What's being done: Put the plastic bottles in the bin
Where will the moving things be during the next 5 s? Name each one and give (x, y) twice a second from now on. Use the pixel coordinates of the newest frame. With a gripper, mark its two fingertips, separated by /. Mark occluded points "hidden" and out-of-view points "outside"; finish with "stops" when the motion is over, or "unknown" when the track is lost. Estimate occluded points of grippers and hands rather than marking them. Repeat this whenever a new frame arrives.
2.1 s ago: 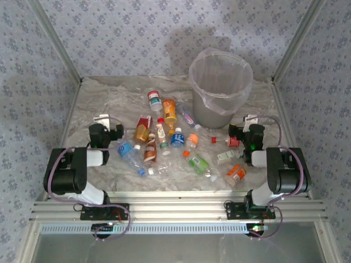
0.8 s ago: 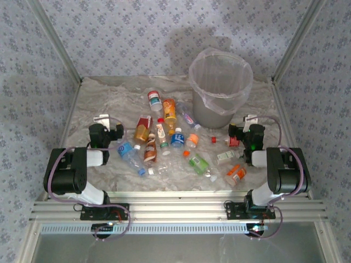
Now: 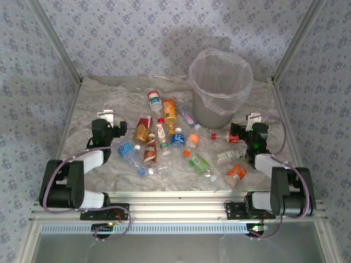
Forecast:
orange-label plastic bottle: (237, 174) (237, 174) (237, 174) (237, 174) (237, 174) (237, 174) (237, 174) (237, 175) (245, 150) (253, 125) (246, 92)
robot's left gripper: (103, 120)/(122, 120) (129, 107)/(149, 113) (156, 126)/(171, 139) (162, 133)/(174, 149) (162, 133)/(174, 149) (163, 134)/(174, 150) (163, 134)/(174, 151) (163, 135)/(175, 151) (163, 135)/(175, 150) (163, 135)/(176, 149) (160, 133)/(175, 145)
robot's right gripper: (237, 122)/(257, 123) (245, 119)/(265, 126) (250, 137)/(267, 150) (248, 155)/(259, 165) (241, 162)/(251, 172) (238, 163)/(248, 172) (236, 162)/(246, 173) (239, 164)/(248, 173) (255, 150)/(265, 159) (262, 120)/(274, 127) (248, 81)/(262, 85)

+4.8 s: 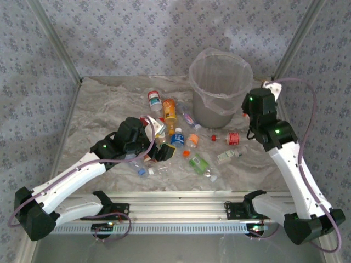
orange-label plastic bottle: (252, 105) (236, 78) (222, 71) (220, 79) (218, 87) (218, 99) (217, 112) (217, 116) stops
robot's left gripper: (161, 134)/(175, 147) (159, 131)/(174, 143) (157, 130)/(173, 141) (157, 132)/(173, 142) (157, 136)/(173, 148) (158, 139)/(173, 151) (157, 140)/(172, 154) (155, 145)/(169, 160) (161, 151)/(173, 166) (164, 154)/(174, 168) (163, 158)/(174, 172)
robot's right gripper: (254, 95)/(267, 100) (231, 67)/(245, 68) (217, 65)/(229, 64) (215, 78)/(227, 77) (214, 88)/(226, 88) (212, 89)/(227, 89) (216, 79)/(231, 79) (218, 99)/(235, 97) (213, 129)/(228, 127) (209, 136)/(223, 133) (209, 135)/(223, 133)

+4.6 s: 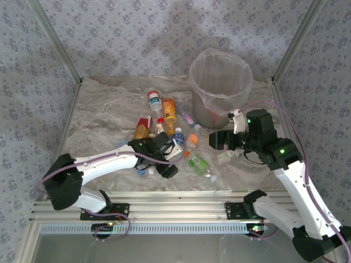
clear bottle with white cap: (166, 168) (167, 169) (168, 171) (170, 170) (177, 162) (184, 154) (190, 147) (192, 146) (199, 140) (217, 117) (228, 89)
robot's left gripper: (164, 156)/(175, 170) (163, 159)/(174, 173) (164, 166)/(176, 179) (163, 168)/(173, 178) (174, 161)/(183, 166) (186, 149)/(193, 151) (189, 148)/(196, 149) (190, 146)/(197, 148) (188, 142)/(201, 148) (181, 130)/(194, 142) (173, 128)/(187, 141)
robot's right gripper: (209, 136)/(223, 133) (209, 135)/(223, 133) (209, 135)/(223, 133) (208, 135)/(222, 135) (206, 135)/(217, 135) (195, 134)/(207, 134) (186, 133)/(199, 132) (187, 131)/(196, 131) (193, 131)/(202, 130) (215, 106)/(227, 105) (227, 64)/(241, 65)

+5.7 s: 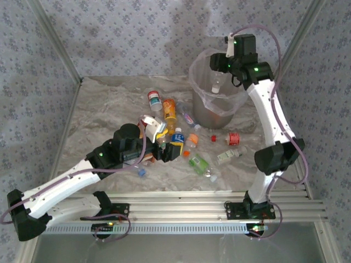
orange-label plastic bottle: (217, 116) (217, 116) (218, 112) (219, 107) stops
clear bottle with white cap: (221, 72) (217, 81) hidden hidden hidden hidden hidden hidden hidden hidden hidden
robot's left gripper: (168, 130)/(183, 144) (168, 131)/(183, 144) (169, 133)/(184, 146) (170, 134)/(185, 147) (171, 137)/(185, 152) (173, 140)/(184, 158) (179, 142)/(188, 161) (180, 144)/(189, 162) stops
robot's right gripper: (215, 58)/(228, 58) (210, 77)/(221, 76) (208, 84)/(221, 83) (208, 83)/(223, 82) (220, 74)/(237, 74) (235, 102)/(254, 107) (234, 136)/(250, 146) (227, 141)/(241, 153) (225, 145)/(237, 158) (224, 147)/(235, 159) (230, 146)/(239, 156)

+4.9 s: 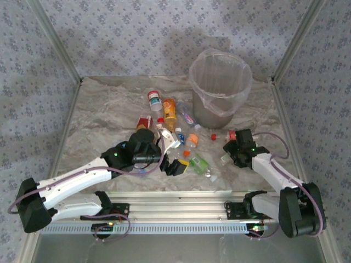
small bottle with pale label: (233, 155) (242, 139) (249, 119) (237, 88) (226, 79) (223, 83) (219, 88) hidden hidden hidden hidden
robot's left gripper: (180, 145)/(189, 163) (181, 143)/(191, 160) (182, 141)/(193, 156) (180, 140)/(192, 154) (177, 139)/(190, 154) (178, 139)/(191, 153) (180, 140)/(193, 155) (181, 140)/(194, 155) (181, 140)/(194, 155) (177, 138)/(190, 155) (169, 143)/(181, 162)
robot's right gripper: (229, 147)/(238, 157) (238, 143)/(248, 151) (248, 109)/(262, 115) (233, 68)/(249, 69) (221, 71)/(235, 71) (213, 84)/(225, 83) (210, 89)/(222, 89) (208, 91)/(223, 90) (211, 82)/(227, 82) (218, 85)/(235, 84) (208, 126)/(224, 120)

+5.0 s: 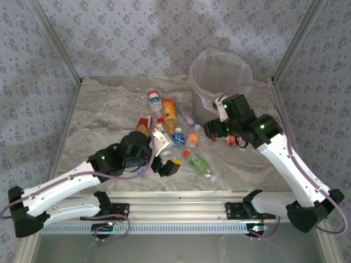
green-label plastic bottle: (200, 165) (200, 165) (200, 165) (200, 165) (201, 166) (203, 163) (208, 147) (215, 113) (225, 83) (230, 68) (229, 77)
robot's left gripper: (169, 143)/(181, 161) (167, 145)/(178, 164) (167, 145)/(178, 164) (168, 144)/(179, 164) (169, 143)/(181, 162) (171, 143)/(182, 162) (175, 138)/(189, 154) (176, 131)/(190, 144) (176, 129)/(189, 142) (174, 132)/(188, 143) (172, 134)/(186, 145)
robot's right gripper: (208, 126)/(224, 120) (198, 152)/(214, 144) (193, 157)/(207, 149) (190, 162)/(203, 154) (192, 164)/(204, 157) (197, 165)/(207, 160) (202, 148)/(213, 146) (206, 107)/(217, 105) (220, 68)/(231, 69) (225, 62)/(235, 65) (223, 74)/(234, 76)

